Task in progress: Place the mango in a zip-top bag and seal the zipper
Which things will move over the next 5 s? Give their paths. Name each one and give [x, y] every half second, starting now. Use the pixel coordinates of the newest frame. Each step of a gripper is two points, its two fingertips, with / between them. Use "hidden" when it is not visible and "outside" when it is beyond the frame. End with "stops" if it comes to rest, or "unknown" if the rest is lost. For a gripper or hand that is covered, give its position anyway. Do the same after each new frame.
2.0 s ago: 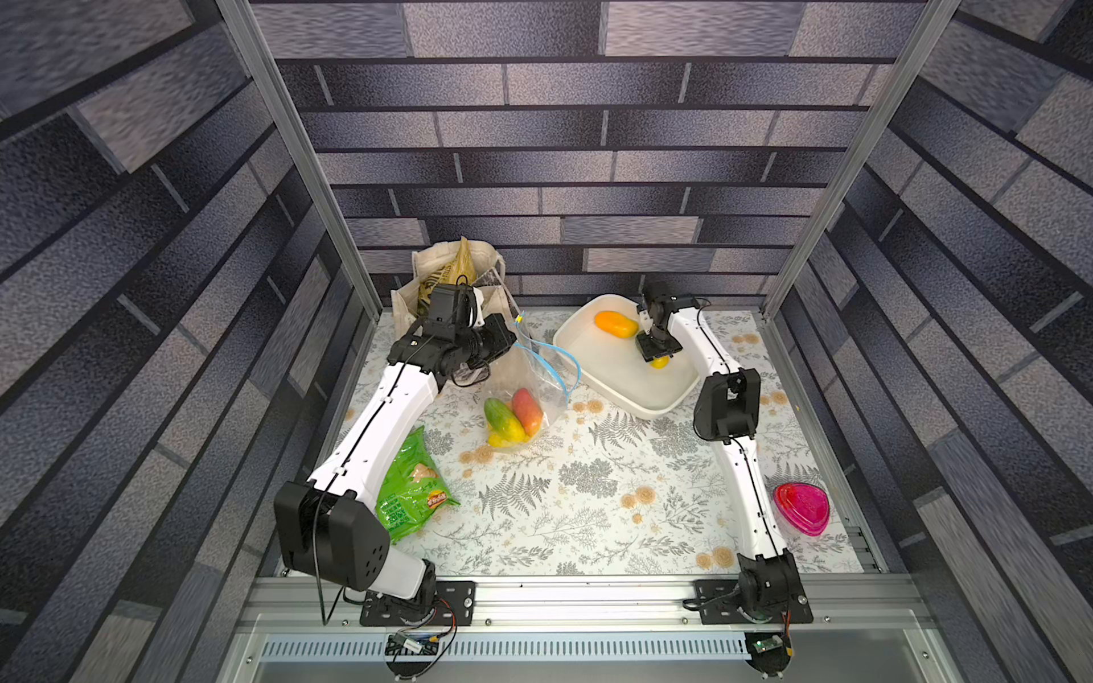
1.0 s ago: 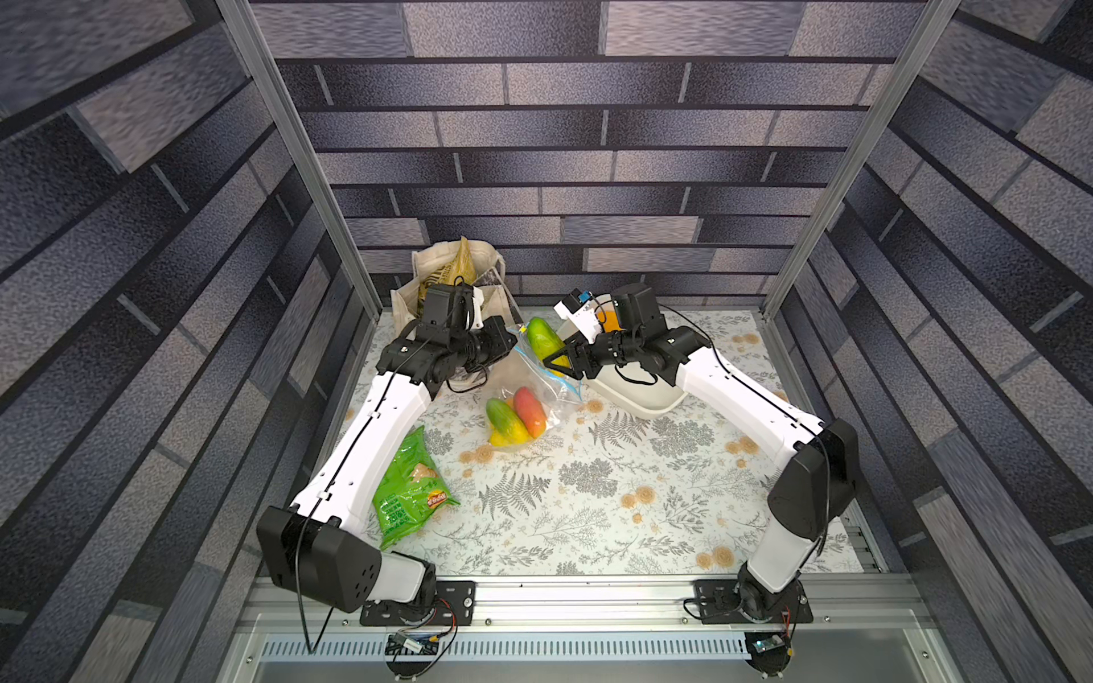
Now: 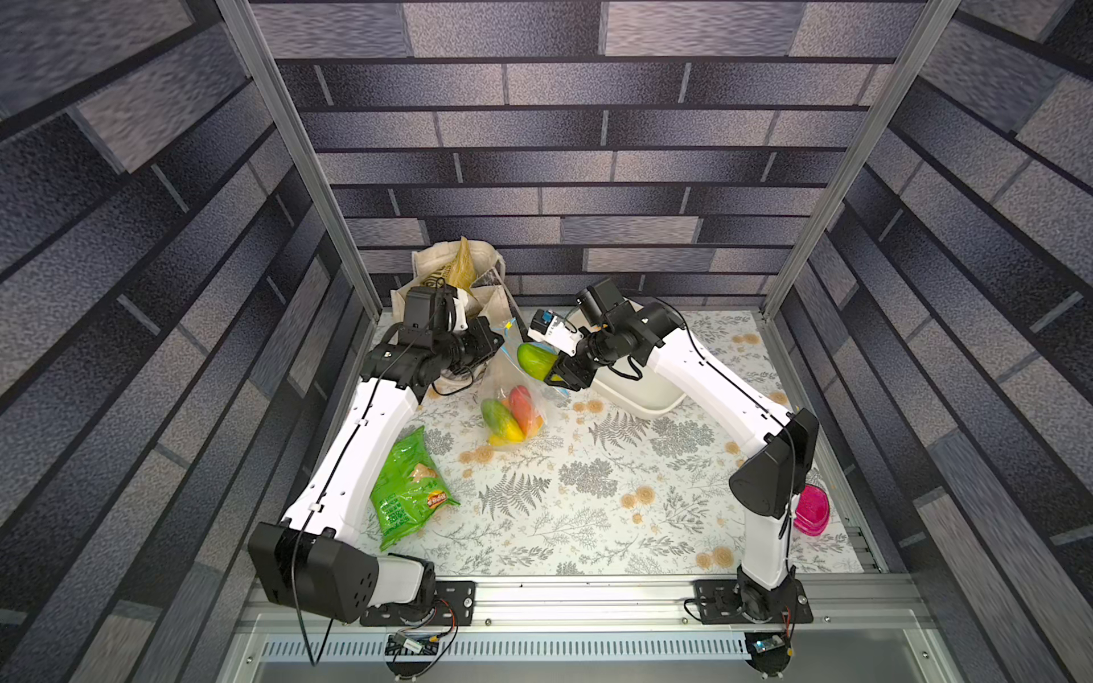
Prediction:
green-yellow mango: [540, 362] [529, 367] [519, 372] [511, 382] [525, 378] [536, 376] [533, 379] [529, 382] [543, 372] [535, 374] [496, 393]
clear zip-top bag with blue zipper: [519, 386] [512, 386] [502, 382] [494, 382] [512, 379] [528, 376] [523, 376] [519, 376] [535, 372] [539, 372] [520, 389]
red mango: [521, 408] [512, 415] [499, 415] [488, 415] [511, 411] [529, 408] [523, 408] [517, 408] [539, 404] [554, 395] [525, 409]
green-yellow mango: [502, 420] [488, 420] [476, 417] [470, 413] [492, 408] [509, 403] [503, 404] [497, 405] [520, 405] [536, 406] [505, 423]
robot's right gripper: [546, 383]/[555, 365] [538, 384]/[549, 365] [509, 384]/[525, 375] [499, 392]/[513, 384] [501, 364]/[526, 364] [522, 335]/[556, 332] [543, 359]/[561, 356] [535, 369]/[552, 367] [543, 356]/[547, 355] [560, 327]/[561, 326] [556, 351]/[580, 344]

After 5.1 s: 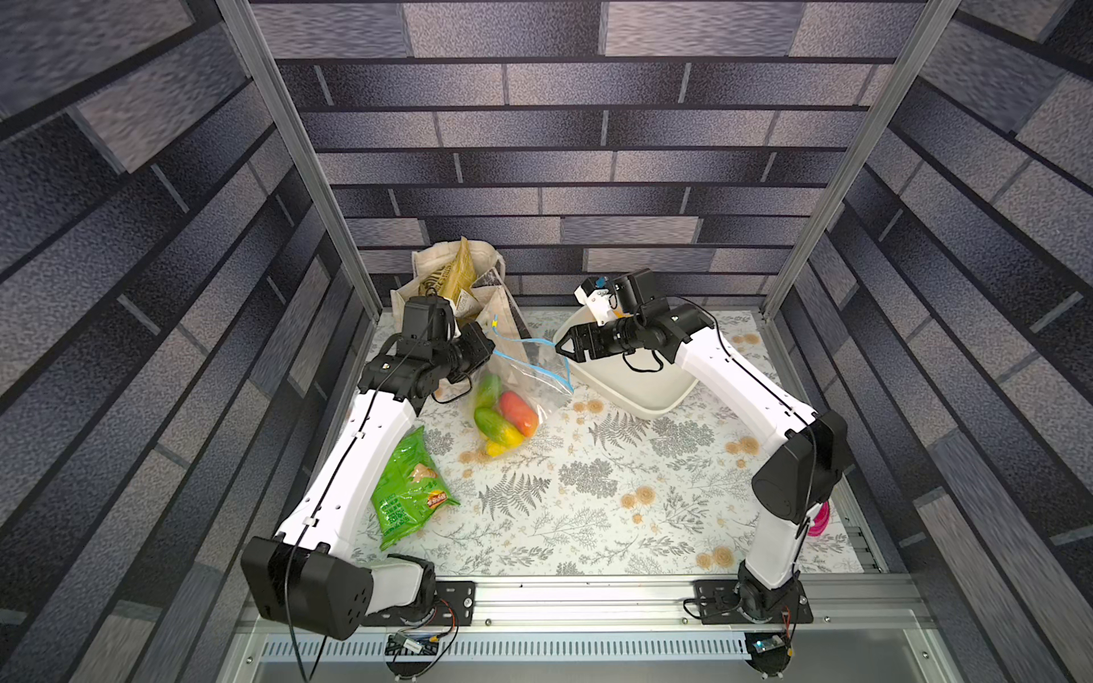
orange mango: [617, 323] [617, 323] [617, 323] [611, 321] [606, 320] [598, 326] [584, 354] [582, 358] [583, 361] [589, 351] [583, 322]
robot's right gripper: [558, 348]/[585, 342] [591, 289]/[624, 283] [608, 331]/[637, 316] [617, 335]/[643, 321] [612, 333]/[635, 324] [599, 340]/[614, 332] [588, 335]/[611, 325] [580, 351]/[604, 342] [569, 357]/[592, 346] [579, 366]/[592, 360] [585, 317]/[601, 310]

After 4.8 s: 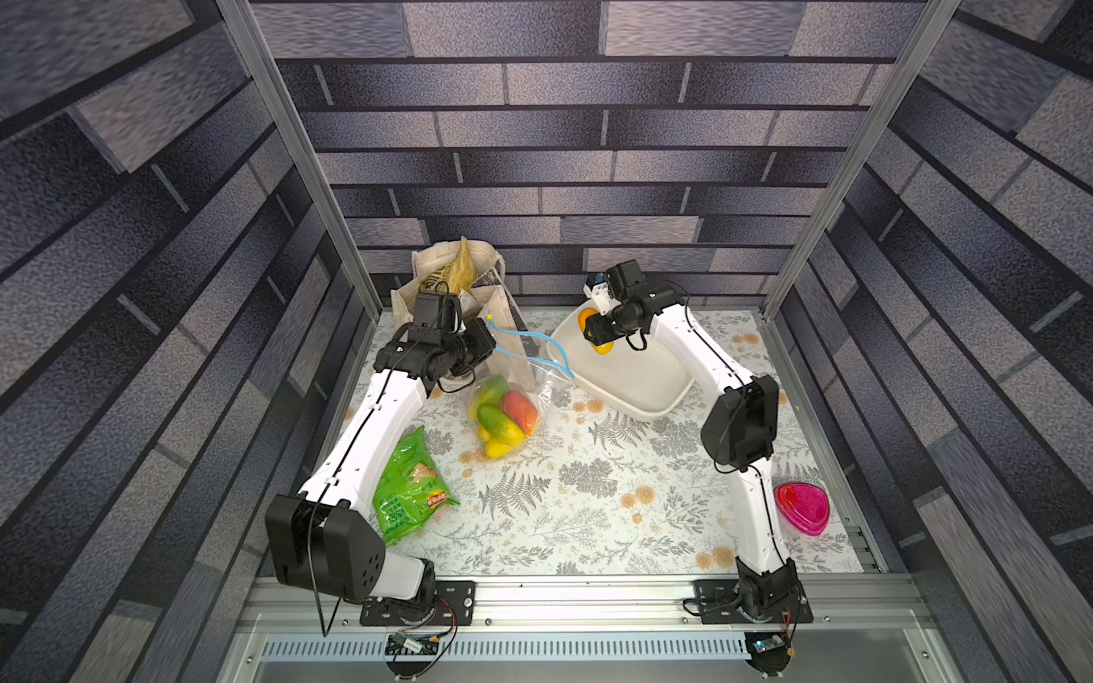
green-yellow mango: [492, 396] [490, 398] [486, 400] [483, 403] [480, 406] [481, 404] [494, 403] [491, 407] [489, 408] [491, 409] [533, 414]
orange mango: [596, 330] [557, 323] [526, 352] [521, 359] [516, 366] [508, 371] [516, 370] [518, 378] [517, 381] [519, 384] [539, 398]
red mango: [519, 410] [518, 412] [513, 414] [508, 418] [503, 421] [502, 421] [517, 416] [512, 422] [508, 425] [517, 420] [548, 411]
green-yellow mango: [500, 425] [498, 427] [494, 429] [488, 429] [482, 430] [481, 425] [496, 422] [493, 426] [489, 427] [498, 428] [538, 430]
robot's left gripper: [493, 343]/[494, 342] [496, 340]/[496, 340] [495, 343]/[496, 342] [494, 343]/[495, 342] [496, 343]/[496, 343] [493, 344]/[494, 344] [492, 345]/[493, 345] [489, 348]/[490, 347] [489, 346]/[490, 346] [489, 346]/[490, 346] [456, 344]/[484, 318]
robot's right gripper: [586, 335]/[602, 329] [532, 339]/[542, 323] [517, 366]/[524, 350] [522, 382]/[527, 363] [512, 380]/[519, 364] [500, 399]/[506, 385] [486, 366]/[508, 352] [525, 371]/[555, 350] [533, 405]/[556, 386] [539, 403]/[542, 400] [573, 367]/[574, 366]

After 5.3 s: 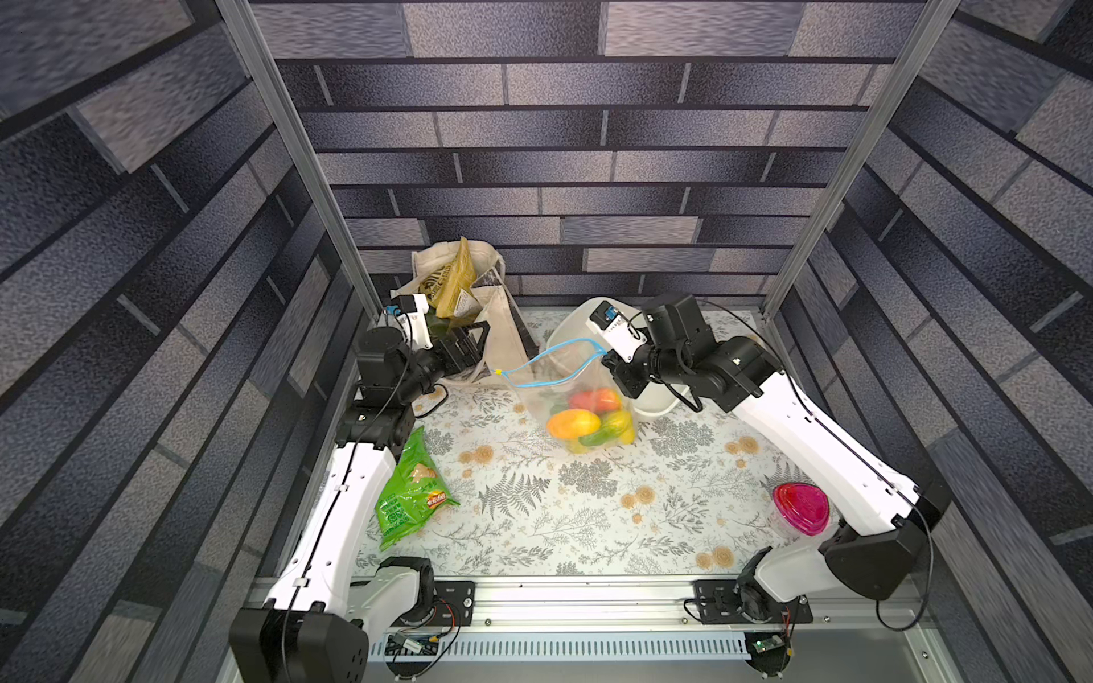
green-yellow mango: [611, 423] [618, 442] [616, 446] [618, 447] [615, 447] [598, 439] [587, 439] [580, 443] [577, 446] stops
orange mango: [574, 423] [586, 424] [589, 423] [592, 422] [589, 425] [569, 422] [560, 429] [552, 436] [548, 439] stops
clear zip-top bag with blue zipper: [577, 394] [599, 403] [605, 405] [609, 405] [606, 405] [587, 400] [577, 403] [566, 408] [562, 410] stops
red mango: [594, 403] [617, 414] [620, 417] [623, 418] [616, 419] [589, 412] [577, 417] [568, 419] [564, 420] stops
green-yellow mango: [603, 434] [617, 454] [618, 459] [620, 461] [617, 460] [594, 449] [589, 449] [582, 454] [579, 456] stops
robot's left gripper: [456, 336]/[487, 325] [511, 364]/[539, 388] [544, 343]/[559, 369] [571, 349]/[572, 356] [569, 364]/[569, 364] [558, 357]/[558, 357] [547, 376]/[548, 376] [521, 378]/[521, 378] stops
robot's right gripper: [603, 360]/[603, 359] [631, 368]/[632, 367] [643, 373]/[644, 373] [650, 372]/[650, 372] [647, 364]/[672, 347] [615, 382]/[641, 351] [584, 399]/[597, 361] [585, 384]/[596, 349] [610, 367]/[626, 337] [604, 355]/[614, 332] [601, 351]/[603, 333]

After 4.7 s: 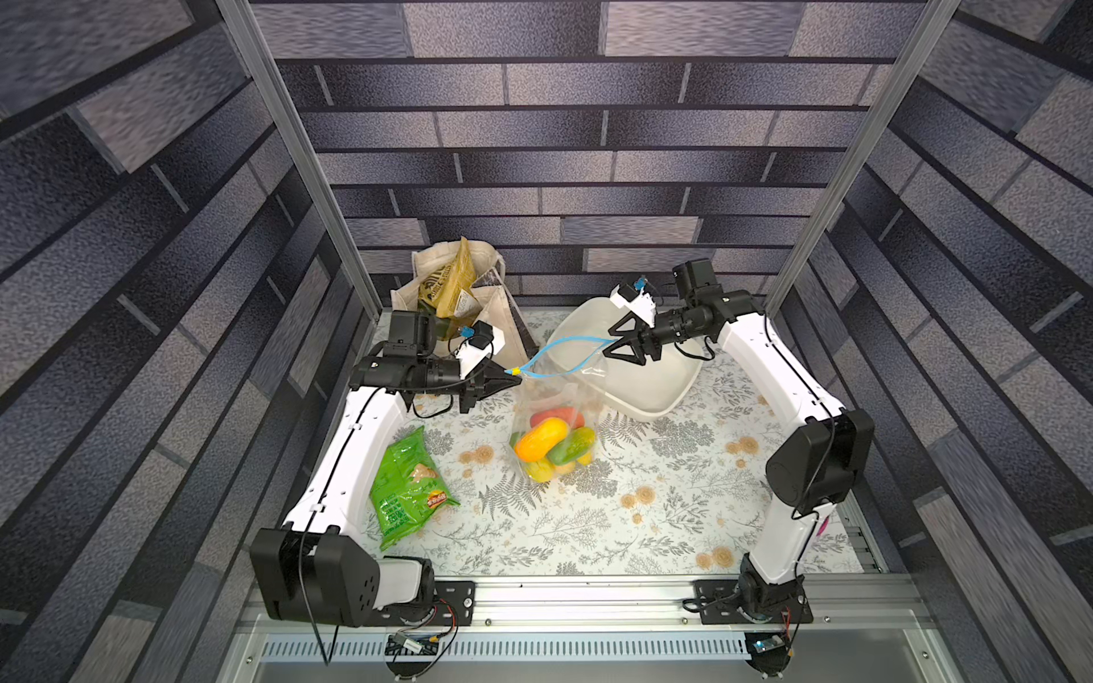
robot's right gripper: [603, 354]/[608, 335] [600, 355]/[602, 338] [605, 349]/[605, 349] [613, 355]/[619, 339] [549, 360]/[551, 334] [530, 369]/[529, 349] [525, 376]/[525, 369] [525, 375]/[525, 372] [531, 372]/[531, 369] [568, 370]/[569, 367] [612, 372]/[613, 369]

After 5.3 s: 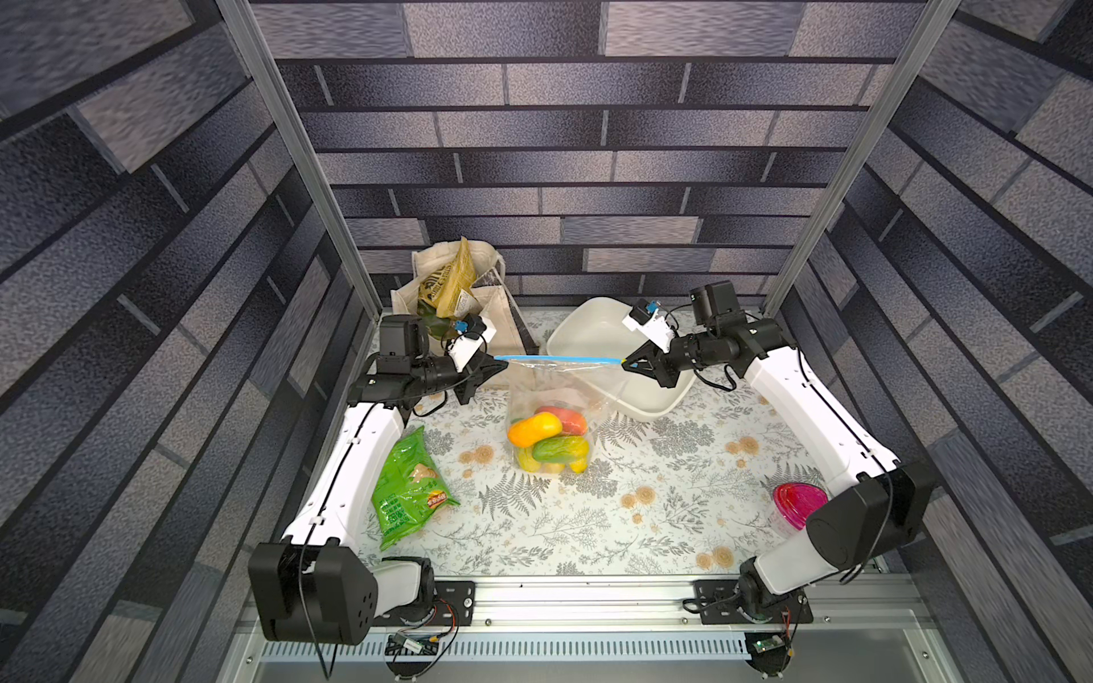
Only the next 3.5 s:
green-yellow mango: [560, 449] [567, 444] [577, 434] stops
clear zip-top bag with blue zipper: [557, 415] [560, 412] [571, 397] stops
robot's left gripper: [505, 363]/[506, 363] [505, 363]/[506, 363] [491, 340]/[519, 370] [393, 394]/[438, 382] [408, 414]/[449, 404] [413, 406]/[453, 401] stops
robot's right gripper: [625, 366]/[626, 364] [630, 364]/[631, 362] [620, 343]/[641, 322] [696, 366]/[744, 365] [710, 409]/[755, 416] [707, 387]/[750, 396] [702, 400]/[744, 406] [701, 398]/[743, 404]

